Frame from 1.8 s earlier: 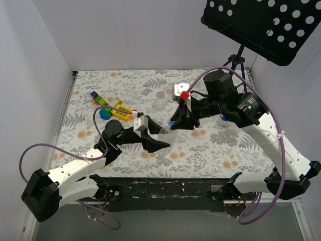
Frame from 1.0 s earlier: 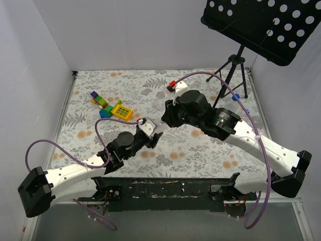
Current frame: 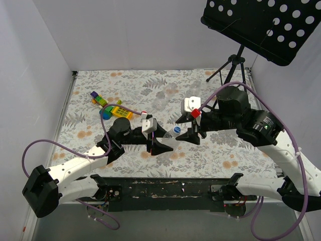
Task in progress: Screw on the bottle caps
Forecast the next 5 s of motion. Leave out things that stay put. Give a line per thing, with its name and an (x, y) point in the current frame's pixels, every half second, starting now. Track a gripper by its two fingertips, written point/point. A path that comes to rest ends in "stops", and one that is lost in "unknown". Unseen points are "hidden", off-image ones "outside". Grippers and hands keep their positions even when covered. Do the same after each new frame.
clear plastic bottle: (168, 142) (168, 144) (166, 140) (161, 132) (162, 122) (166, 143) (164, 145) (164, 140) (163, 137) (167, 138) (170, 148)
blue and white bottle cap: (177, 130) (177, 132) (177, 131) hidden (172, 110) (176, 130) (176, 132) (176, 129) hidden hidden (182, 138)
robot's left gripper: (173, 138)/(173, 148) (173, 139)/(173, 150) (169, 133)/(171, 144) (155, 125)/(163, 133) (163, 119)/(168, 128) (168, 139)/(168, 148) (169, 141)/(167, 151) (166, 132)/(167, 143) (157, 126)/(164, 135) (168, 132)/(171, 143) (173, 145)/(172, 156)
robot's right gripper: (175, 137)/(176, 122) (174, 136)/(174, 128) (170, 128)/(172, 122) (167, 121)/(171, 119) (176, 120)/(185, 104) (180, 137)/(180, 123) (175, 138)/(174, 128) (173, 131)/(174, 126) (171, 128)/(175, 126) (178, 130)/(184, 115) (181, 143)/(181, 129)

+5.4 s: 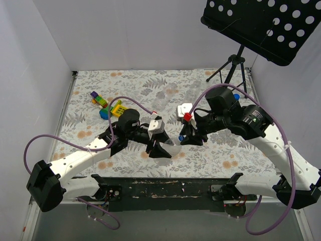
clear plastic bottle: (169, 150) (168, 139) (167, 136) (171, 141) (171, 150) (169, 150) (170, 143) (182, 138) (196, 133) (220, 128) (224, 122)
blue and white bottle cap: (181, 138) (179, 129) hidden (183, 135) (183, 139) (182, 139) (180, 132) hidden hidden hidden hidden
robot's left gripper: (173, 146)/(172, 156) (170, 135)/(172, 146) (161, 130)/(167, 139) (171, 135)/(173, 145) (175, 146)/(173, 156) (174, 148)/(173, 158) (170, 137)/(172, 148) (168, 127)/(175, 145) (161, 117)/(172, 133) (137, 105)/(155, 111) (137, 105)/(154, 110)
robot's right gripper: (180, 143)/(180, 135) (177, 133)/(179, 128) (176, 130)/(180, 128) (184, 135)/(189, 122) (182, 147)/(182, 134) (180, 144)/(180, 139) (177, 135)/(179, 131) (178, 130)/(180, 126) (199, 124)/(202, 120) (221, 118)/(225, 116) (227, 115)/(231, 114)

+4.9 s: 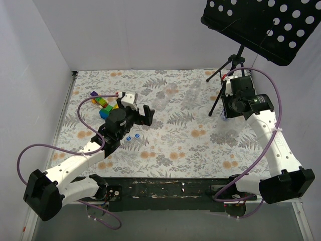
clear plastic bottle: (192, 94) (192, 94) (192, 94) (192, 94) (192, 94) (192, 94) (192, 94) (192, 94) (189, 95) (169, 98) (160, 109)
robot's left gripper: (136, 105)/(154, 110) (137, 106)/(155, 111) (138, 107)/(156, 112) (139, 106)/(156, 112) (127, 97)/(144, 100) (112, 98)/(131, 101) (113, 100)/(132, 102) (112, 99)/(130, 101) (118, 98)/(135, 100) (127, 98)/(142, 101) (142, 104)/(153, 109)
robot's right gripper: (227, 114)/(232, 113) (227, 114)/(231, 113) (226, 113)/(233, 112) (222, 108)/(238, 106) (199, 93)/(215, 91) (185, 94)/(201, 95) (184, 96)/(197, 98) (187, 99)/(199, 101) (189, 106)/(199, 108) (170, 111)/(181, 109) (160, 127)/(170, 121)

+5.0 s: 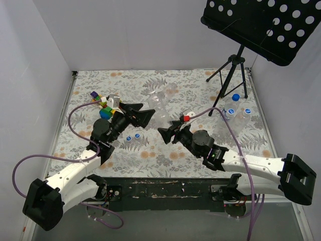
clear plastic bottle: (160, 110) (157, 110) (153, 117) (152, 118) (129, 105) (105, 97) (104, 97) (119, 103) (136, 113) (145, 125) (143, 124)
robot's left gripper: (143, 104)/(155, 109) (150, 108)/(160, 115) (148, 108)/(157, 112) (149, 109)/(156, 112) (127, 98)/(138, 99) (93, 94)/(106, 91) (92, 93)/(105, 91) (103, 91)/(117, 93) (138, 105)/(146, 116) (147, 116)/(154, 129) (145, 115)/(152, 127)
robot's right gripper: (160, 127)/(170, 121) (155, 128)/(166, 122) (152, 131)/(163, 125) (150, 132)/(163, 126) (146, 131)/(160, 122) (135, 136)/(144, 127) (133, 138)/(138, 133) (157, 142)/(160, 139) (178, 149)/(183, 146) (182, 153)/(189, 148) (179, 151)/(186, 147)

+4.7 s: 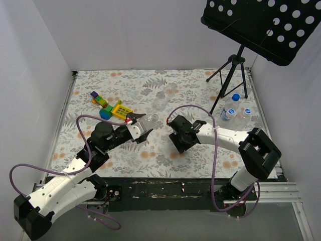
clear plastic bottle: (144, 124) (143, 124) (145, 125) (150, 130) (153, 136) (156, 138) (156, 141) (157, 142) (157, 143) (158, 140) (157, 139)
robot's left gripper: (146, 116)/(153, 128) (145, 115)/(152, 127) (147, 116)/(153, 128) (153, 123)/(158, 136) (158, 131)/(161, 144) (160, 133)/(162, 147) (161, 136)/(163, 149) (164, 143)/(164, 156) (162, 139)/(165, 152) (162, 136)/(165, 148) (160, 133)/(165, 145)
robot's right gripper: (180, 151)/(187, 147) (180, 151)/(185, 147) (180, 148)/(184, 145) (180, 131)/(184, 126) (174, 136)/(175, 130) (171, 137)/(172, 131) (170, 140)/(170, 134) (171, 146)/(171, 140) (170, 141)/(171, 136) (169, 139)/(171, 135) (168, 136)/(171, 132)

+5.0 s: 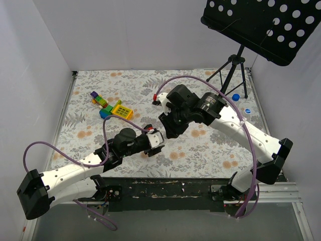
clear plastic bottle: (157, 139) (156, 139) (156, 138) (156, 135) (153, 132) (150, 122) (161, 137) (163, 145) (163, 146) (160, 137) (156, 137)
blue and white bottle cap: hidden hidden hidden hidden hidden (156, 109) (167, 122) (170, 128) (170, 129) (167, 125) hidden
robot's left gripper: (160, 133)/(165, 145) (158, 132)/(163, 143) (156, 132)/(162, 143) (158, 128)/(165, 139) (151, 125)/(159, 134) (147, 111)/(158, 119) (167, 129)/(169, 141) (169, 137)/(168, 149) (170, 138)/(168, 150) (165, 131)/(168, 143) (158, 126)/(165, 137)
robot's right gripper: (168, 136)/(171, 132) (166, 135)/(169, 132) (164, 134)/(168, 131) (167, 130)/(170, 127) (160, 125)/(165, 124) (160, 112)/(173, 105) (174, 124)/(179, 109) (174, 134)/(174, 121) (169, 135)/(168, 127) (166, 128)/(167, 124) (164, 127)/(172, 121)

